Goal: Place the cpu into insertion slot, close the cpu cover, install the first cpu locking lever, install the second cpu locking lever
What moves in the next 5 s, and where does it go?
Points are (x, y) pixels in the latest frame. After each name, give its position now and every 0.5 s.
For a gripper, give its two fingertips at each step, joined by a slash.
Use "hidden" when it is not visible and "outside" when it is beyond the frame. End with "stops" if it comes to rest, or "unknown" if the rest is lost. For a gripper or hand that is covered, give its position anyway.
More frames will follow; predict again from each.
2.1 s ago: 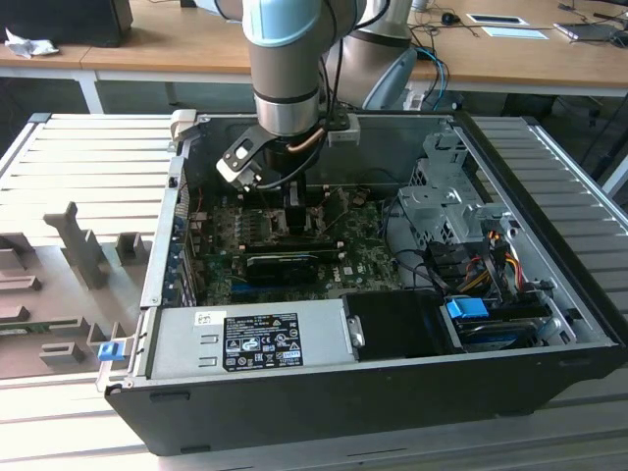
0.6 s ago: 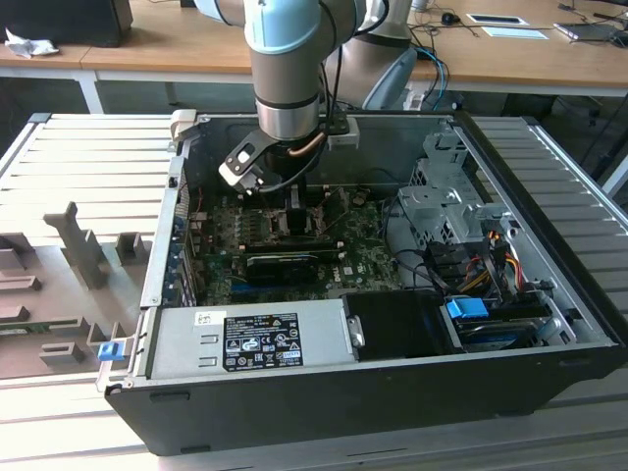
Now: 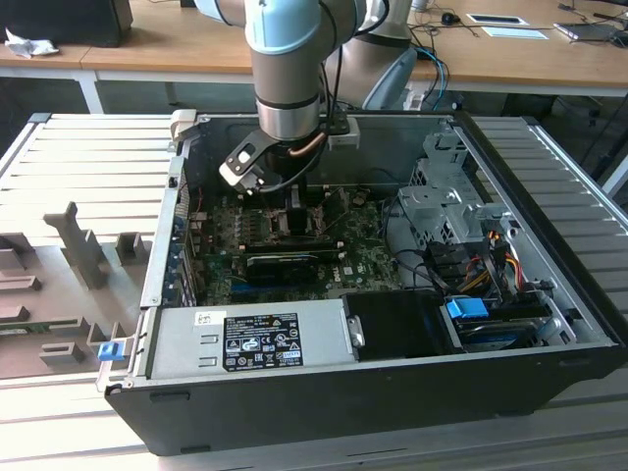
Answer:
gripper: (302, 246)/(300, 222) (303, 245)/(300, 221) (305, 244)/(302, 220) (305, 239)/(302, 215) (305, 235)/(304, 222) (305, 230)/(305, 229) (305, 225)/(305, 225) (305, 224)/(305, 224) (308, 224)/(308, 223) stops

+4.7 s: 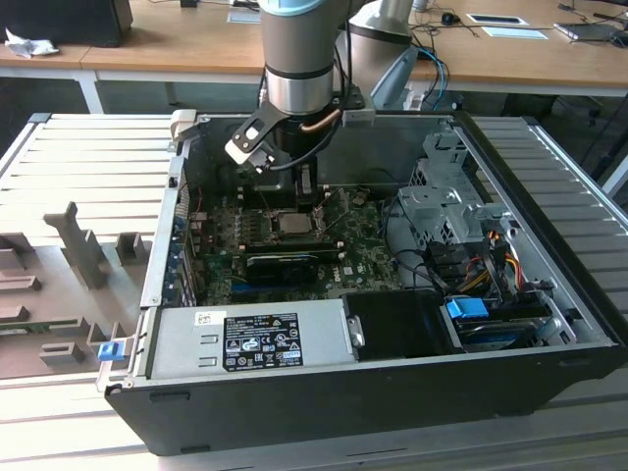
gripper: (309, 220)/(309, 220) (309, 219)/(309, 218) (309, 218)/(309, 218) (309, 218)/(309, 217) (309, 217)/(309, 217) (309, 215)/(309, 215) (310, 213)/(309, 213) (310, 211)/(310, 211) (312, 209)/(312, 209) stops

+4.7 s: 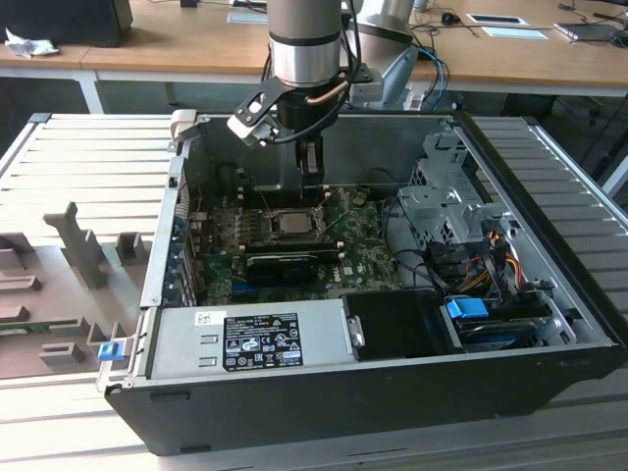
gripper: (314, 207)/(314, 206) (318, 206)/(318, 206) (327, 206)/(327, 206) (331, 206)/(331, 205) (347, 205)/(347, 204) (360, 202)/(360, 202) (367, 203)/(366, 203) (365, 208)/(364, 207) (357, 208)/(357, 208) (355, 208)/(355, 208) (350, 209)/(349, 208)

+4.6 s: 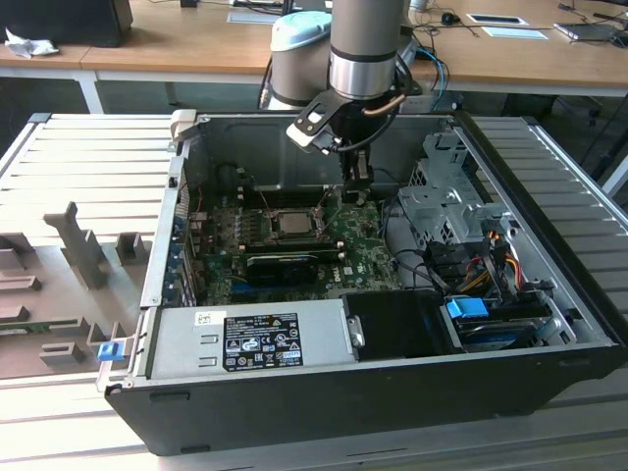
metal CPU socket cover: (329, 207) (320, 211) (312, 215) (303, 219) (296, 222) stops
gripper: (354, 209)/(354, 208) (348, 209)/(348, 209) (342, 209)/(342, 209) (333, 210)/(333, 209) (322, 211)/(322, 210) (311, 212)/(311, 212) (305, 216)/(305, 216) (301, 220)/(301, 220) stops

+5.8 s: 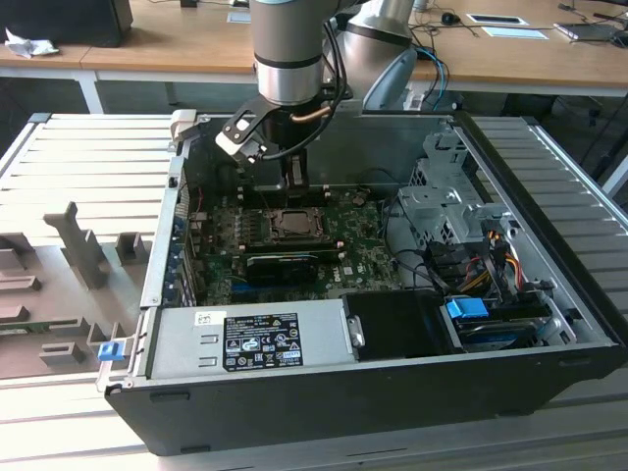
gripper: (298, 214)/(298, 214) (298, 212)/(298, 212) (298, 211)/(298, 211) (298, 210)/(298, 210) (298, 209)/(298, 209) (298, 208)/(298, 208) (298, 206)/(298, 206) stops

